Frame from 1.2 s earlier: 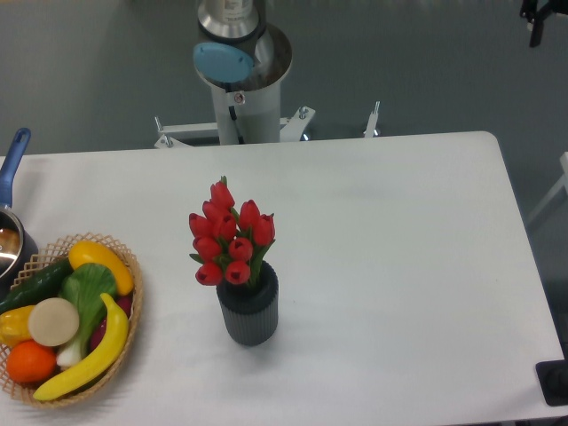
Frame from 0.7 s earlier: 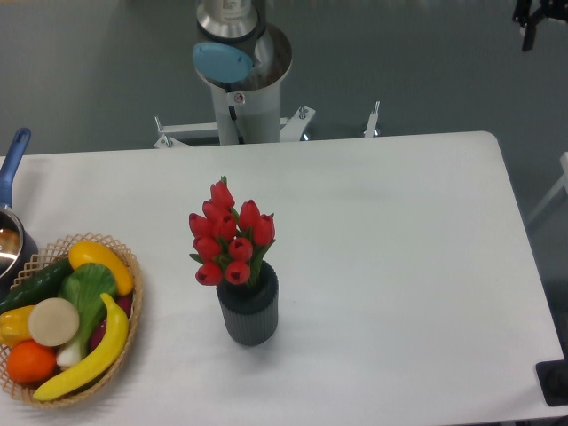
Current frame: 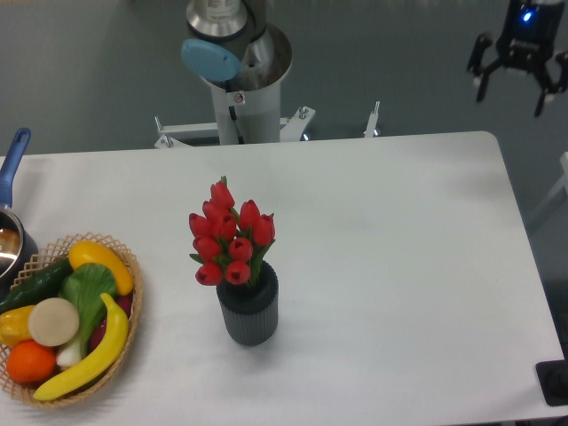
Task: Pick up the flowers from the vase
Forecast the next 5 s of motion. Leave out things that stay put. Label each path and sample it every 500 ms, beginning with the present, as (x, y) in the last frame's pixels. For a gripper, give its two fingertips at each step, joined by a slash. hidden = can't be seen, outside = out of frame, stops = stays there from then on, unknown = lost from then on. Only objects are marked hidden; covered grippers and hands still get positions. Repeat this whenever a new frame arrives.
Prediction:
gripper: (534, 115)/(478, 103) (481, 177)/(426, 163) (425, 213)/(374, 191) (380, 246)/(332, 218) (343, 263)/(299, 231) (310, 276)/(272, 241) (269, 282)/(237, 243) (256, 282)/(225, 242) (243, 279)/(224, 255) (242, 276)/(226, 255) (245, 272)/(225, 250)

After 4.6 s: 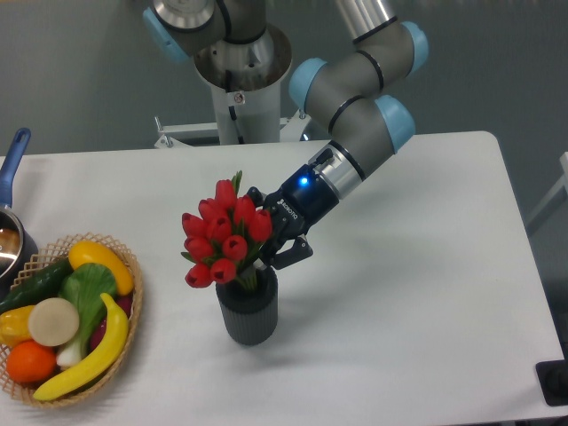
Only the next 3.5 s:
red tulip bouquet: (229, 242) (234, 238) (233, 222) (229, 196) (259, 172) (372, 148) (506, 123) (548, 125)
gripper: (241, 275)/(225, 254) (247, 271)/(227, 248) (247, 255)/(225, 232) (240, 235)/(215, 210) (256, 217)/(228, 191) (397, 184)/(361, 166) (540, 150)/(498, 139) outside/(538, 148)

